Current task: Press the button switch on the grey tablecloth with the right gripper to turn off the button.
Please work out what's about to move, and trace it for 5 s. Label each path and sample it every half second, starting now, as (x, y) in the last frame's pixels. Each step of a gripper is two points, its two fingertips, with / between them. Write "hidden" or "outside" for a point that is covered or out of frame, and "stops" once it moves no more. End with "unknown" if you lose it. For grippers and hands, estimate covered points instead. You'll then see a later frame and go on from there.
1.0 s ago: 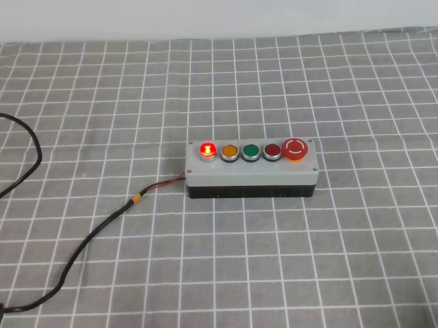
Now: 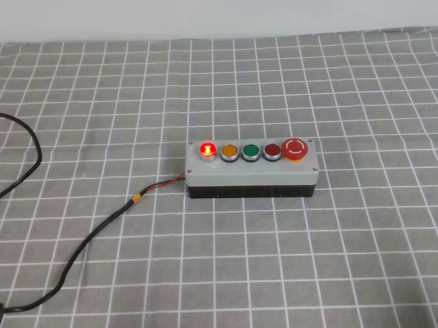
black right gripper: outside outside outside outside outside (235, 122)/(239, 132) (197, 128)/(201, 137) (189, 140)/(194, 149) (193, 132)/(198, 141) (236, 84)/(240, 99) (350, 97)/(355, 137)

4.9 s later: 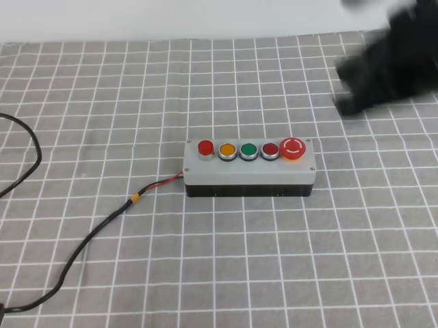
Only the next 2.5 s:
black right gripper: (337, 70)/(338, 107) (391, 180)/(411, 229) (401, 187)/(429, 240) outside outside outside

